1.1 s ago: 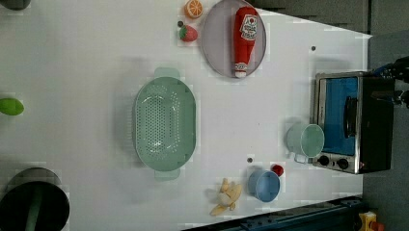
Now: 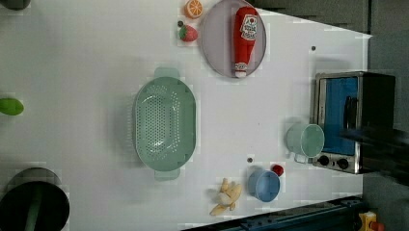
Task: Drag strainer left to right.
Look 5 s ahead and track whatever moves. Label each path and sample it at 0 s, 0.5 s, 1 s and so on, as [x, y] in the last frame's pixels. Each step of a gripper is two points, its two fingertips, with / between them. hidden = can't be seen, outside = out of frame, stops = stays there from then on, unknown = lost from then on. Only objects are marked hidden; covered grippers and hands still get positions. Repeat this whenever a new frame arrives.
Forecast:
green oval strainer: [166, 124] [166, 124] [166, 124] [166, 125] [168, 127] [177, 126] [188, 125] [209, 127] [229, 123] [247, 119] [262, 121]
robot gripper: [341, 133]/[358, 167] [271, 131]/[286, 163] [202, 129]/[214, 160] [176, 123]/[184, 153] [176, 118]/[181, 148] [186, 112]/[189, 143] [198, 108]/[200, 138] [215, 113]/[217, 141] [235, 108]/[237, 135] [253, 104]/[254, 131] [266, 107]/[268, 132]

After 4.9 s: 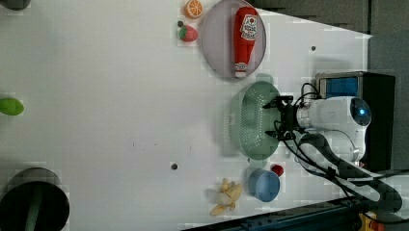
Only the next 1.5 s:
green oval strainer: [259, 121] [273, 121] [277, 122] [277, 122]
robot gripper: [263, 107]/[265, 132] [275, 108]/[277, 133] [282, 108]/[285, 133] [287, 107]/[296, 130]

